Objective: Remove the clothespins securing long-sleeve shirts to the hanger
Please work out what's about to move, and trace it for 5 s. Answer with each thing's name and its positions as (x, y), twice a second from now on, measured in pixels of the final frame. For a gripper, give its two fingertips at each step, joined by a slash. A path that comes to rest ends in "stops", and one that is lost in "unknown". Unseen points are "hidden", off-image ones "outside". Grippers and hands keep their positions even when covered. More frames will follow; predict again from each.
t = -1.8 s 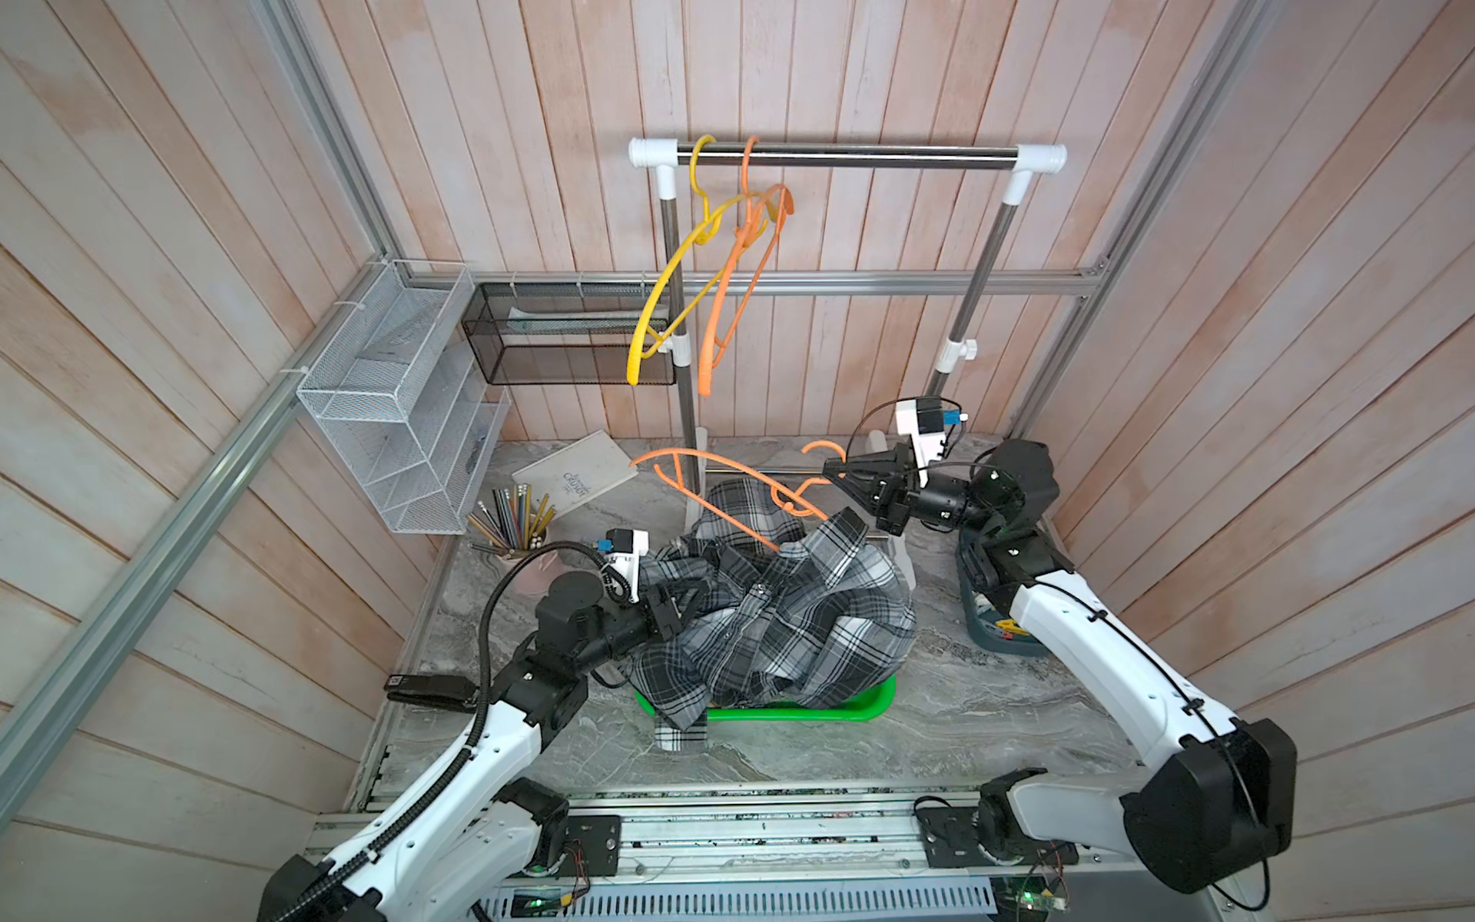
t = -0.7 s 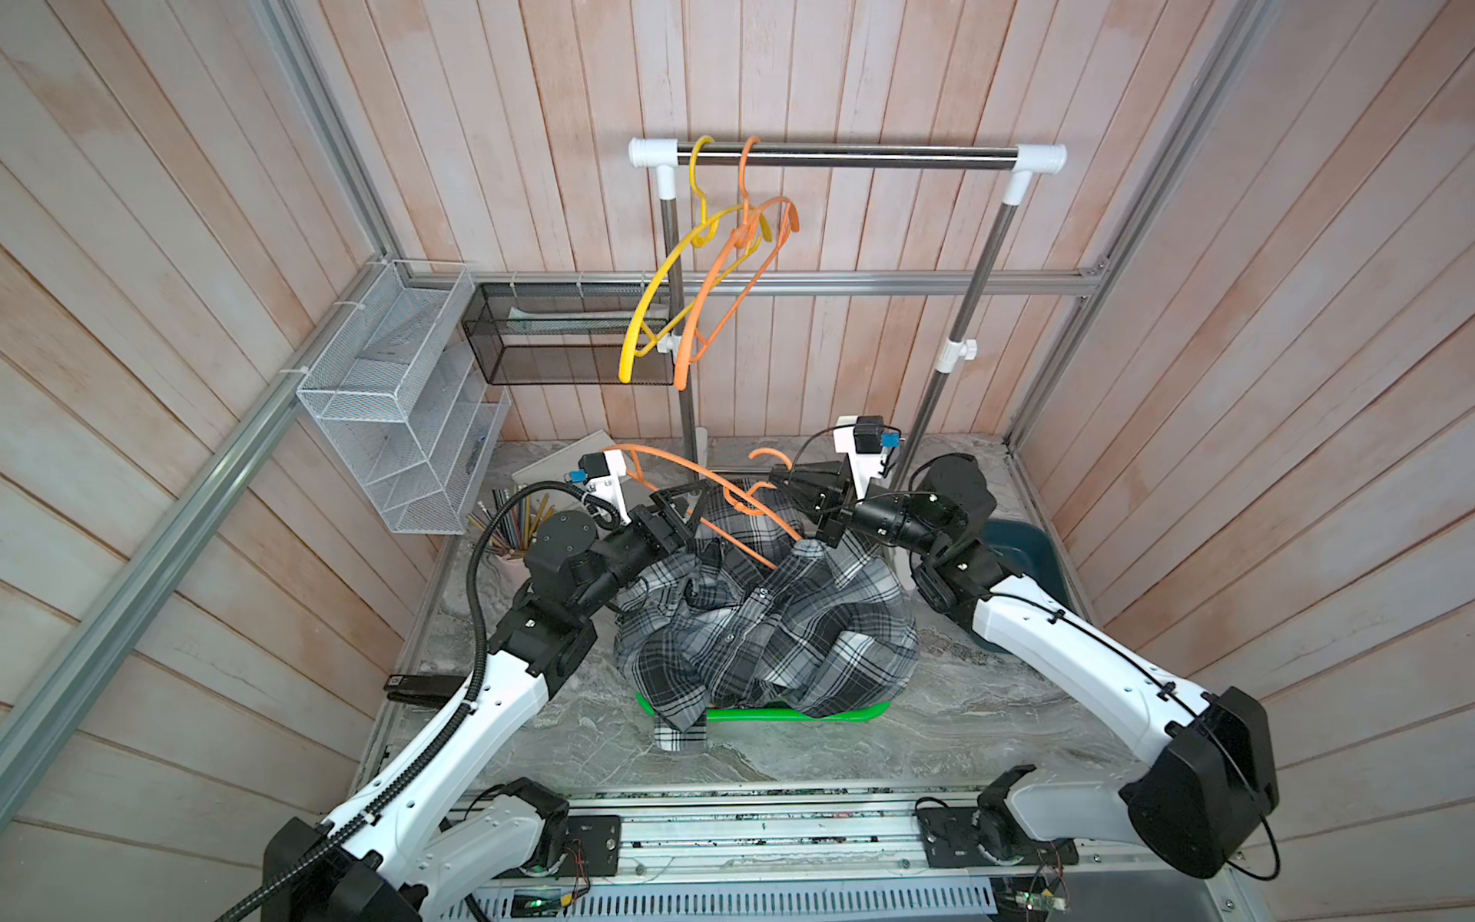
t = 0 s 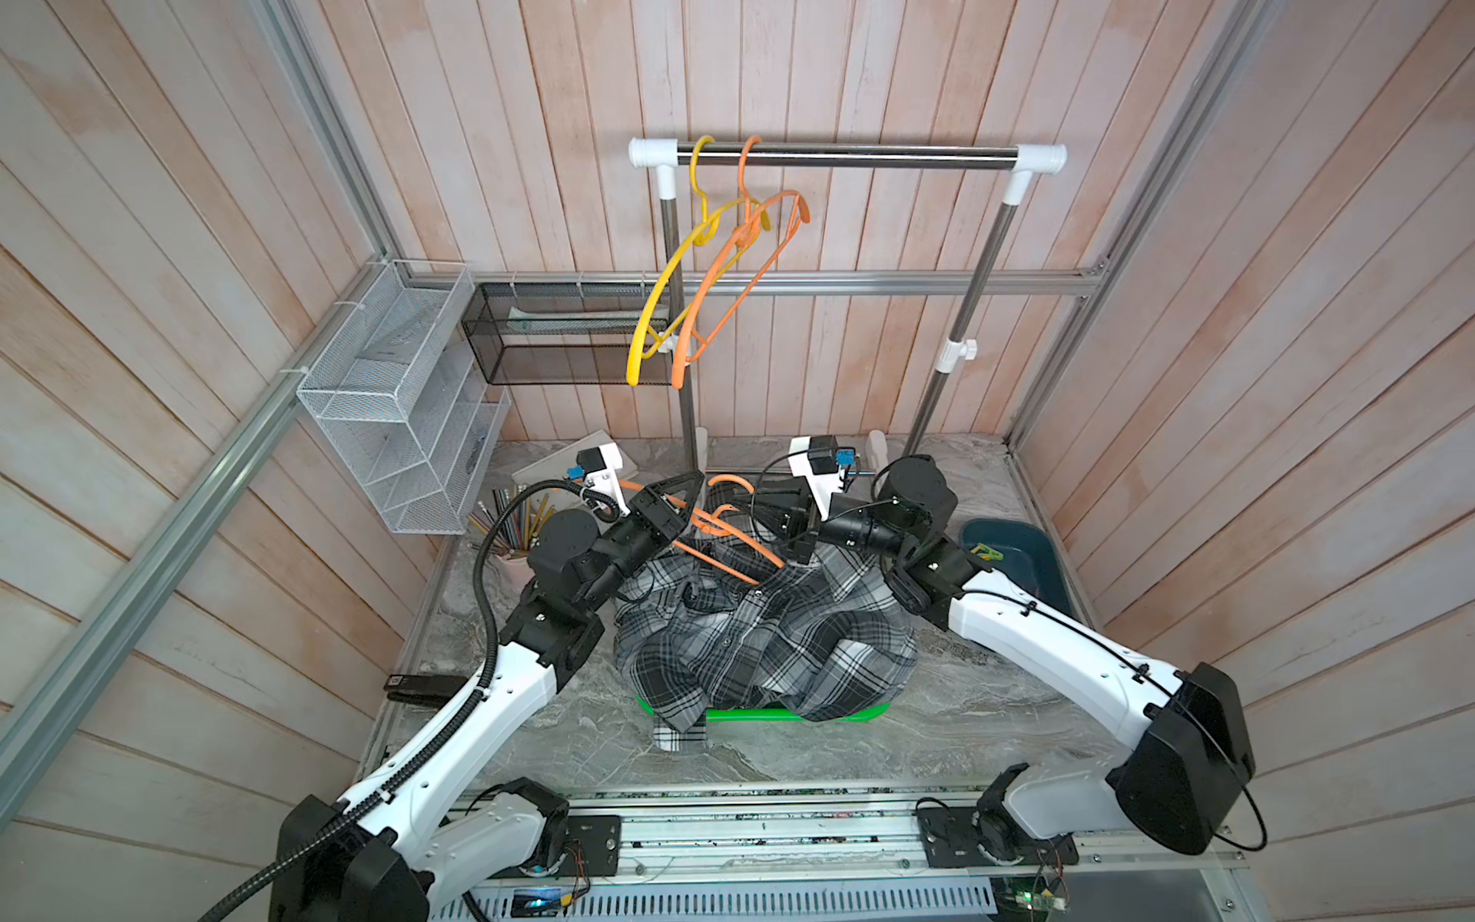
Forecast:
orange plastic hanger: (703, 528) (673, 512) (643, 497) (632, 491) (624, 489) (625, 481) (636, 461) (700, 461) (790, 425) (894, 327) (926, 254)
robot's left gripper: (694, 482)/(701, 474) (690, 471)/(691, 469) (591, 439)/(591, 437) (579, 444)/(578, 442) (577, 443)/(576, 441) (570, 440)/(569, 438) (570, 451)/(560, 421) (502, 448)/(522, 427) (495, 457)/(522, 434) (509, 475)/(544, 449) (533, 513)/(569, 481)
robot's right gripper: (733, 499)/(734, 497) (727, 522)/(732, 494) (774, 555)/(775, 509) (760, 532)/(756, 496) (728, 525)/(727, 491) (705, 519)/(705, 508) (714, 495)/(715, 489) (762, 490)/(766, 486) (837, 476)/(841, 475) (937, 389)/(945, 388) (973, 318)/(982, 317)

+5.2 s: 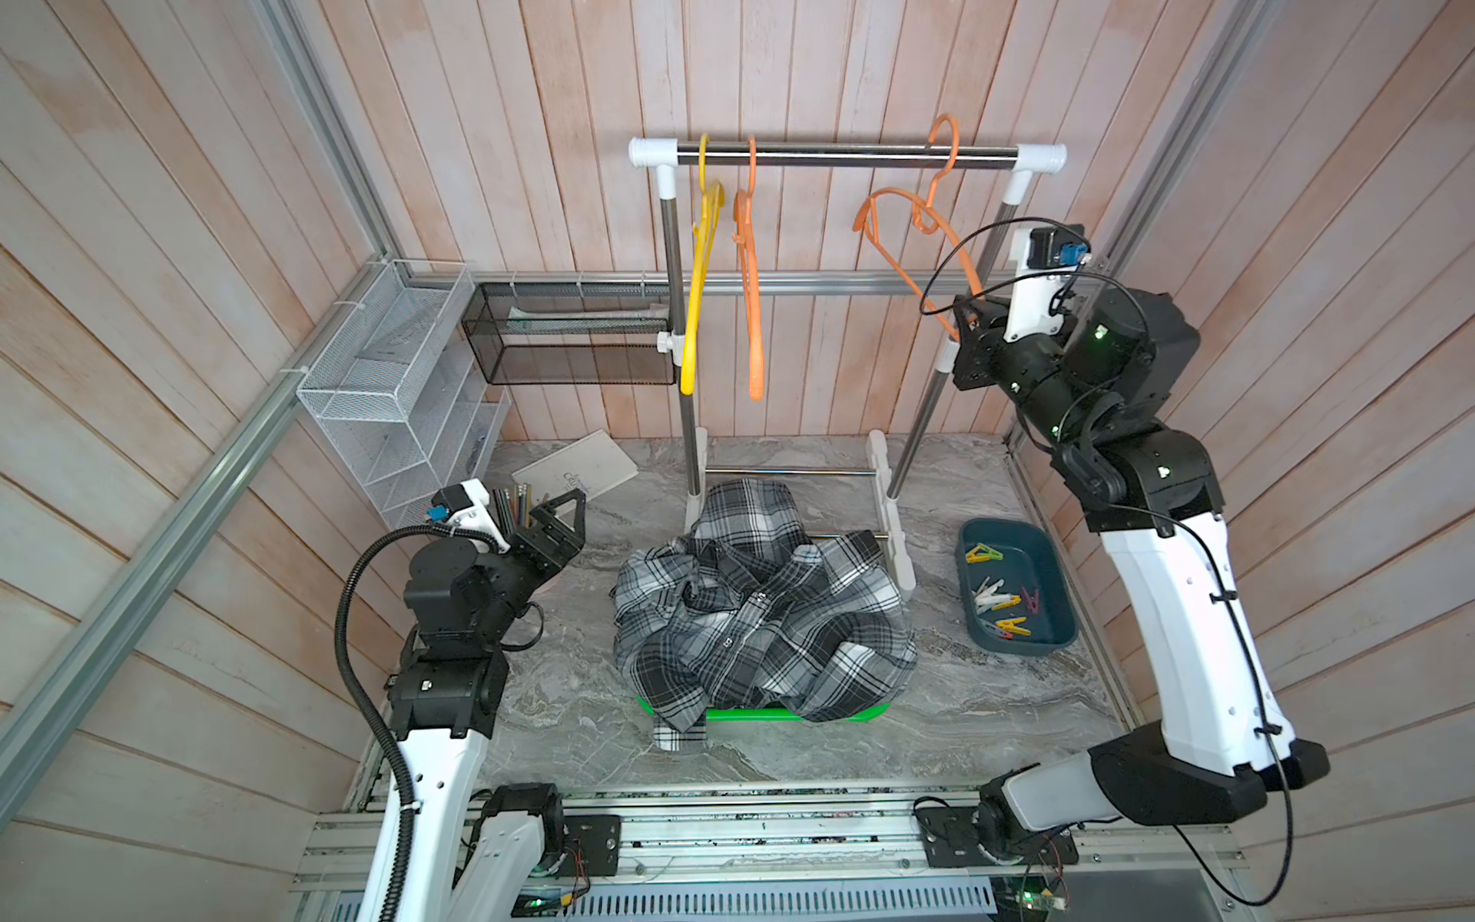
robot's left gripper: (545, 525)/(581, 495) (594, 544)/(624, 524) (683, 608)/(712, 596) (715, 633)/(748, 621) (718, 638)/(751, 625) (720, 639)/(753, 626) (721, 636)/(754, 622) (712, 607)/(745, 592) (682, 558)/(715, 543) (651, 571)/(690, 551) (688, 598)/(728, 585)
robot's right gripper: (956, 301)/(965, 299) (934, 313)/(943, 311) (885, 415)/(917, 410) (808, 503)/(833, 501) (777, 513)/(798, 512) (759, 501)/(761, 500) (749, 529)/(749, 529) (762, 586)/(762, 586) (758, 584)/(763, 583) (769, 516)/(795, 510) (841, 572)/(872, 566)

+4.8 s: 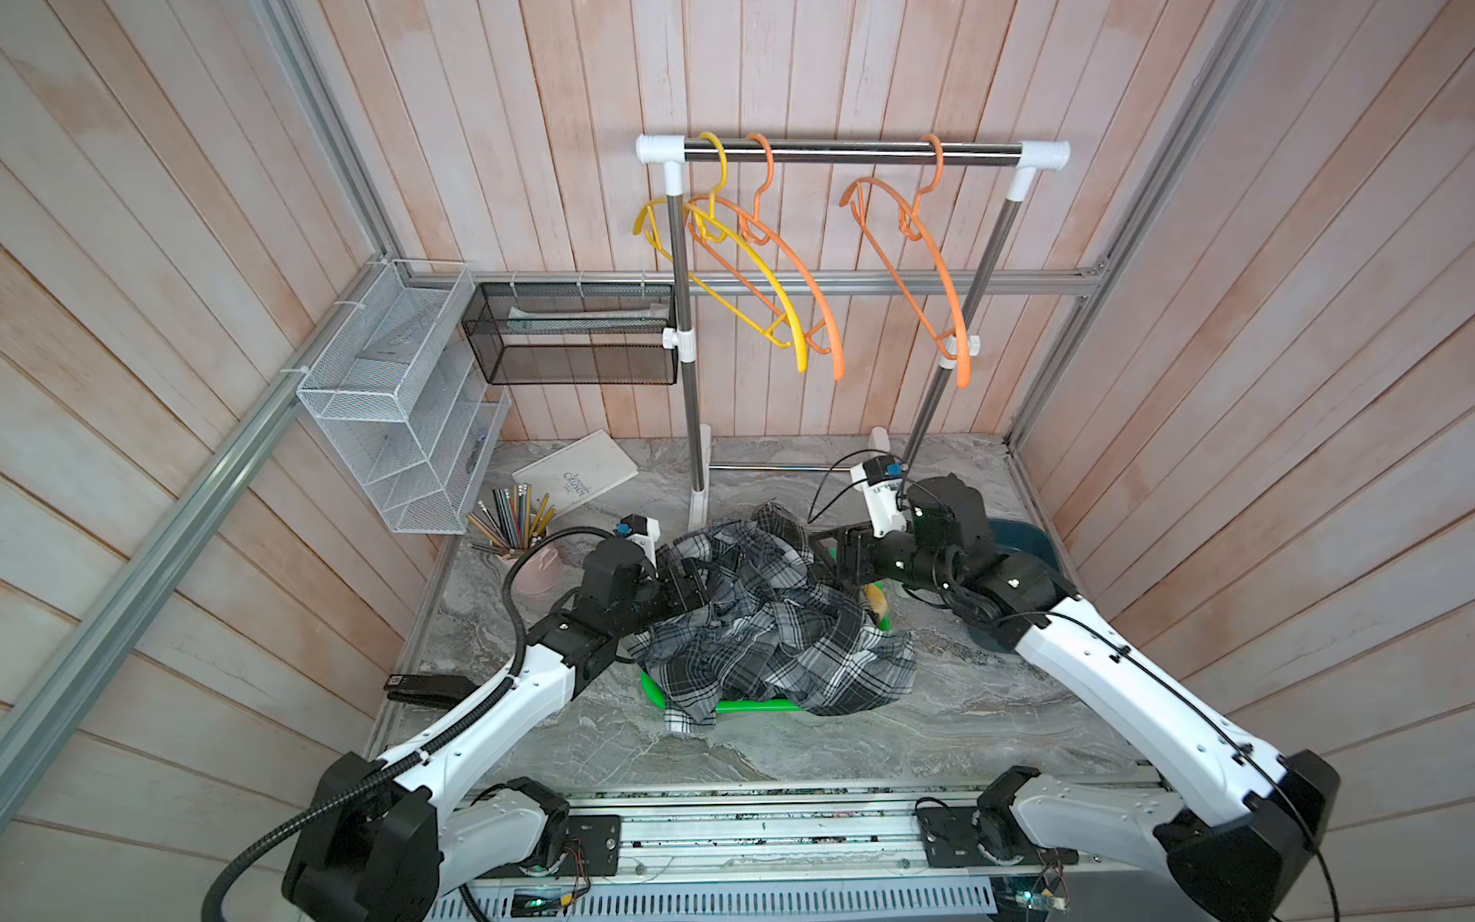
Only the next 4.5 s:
robot's left gripper: (680, 585)/(719, 570) (686, 595)/(726, 582) (686, 595)/(726, 582) (686, 590)/(725, 576) (660, 546)/(703, 541) (603, 545)/(651, 529) (567, 538)/(624, 526) (518, 557)/(580, 545) (518, 561)/(576, 549) (541, 563)/(597, 559)
robot's right gripper: (810, 539)/(839, 533) (854, 631)/(885, 628) (800, 611)/(800, 611) (781, 633)/(782, 633) (786, 571)/(822, 566) (841, 533)/(885, 529) (926, 532)/(981, 539) (943, 574)/(1000, 581) (943, 565)/(1001, 569) (940, 562)/(997, 565)

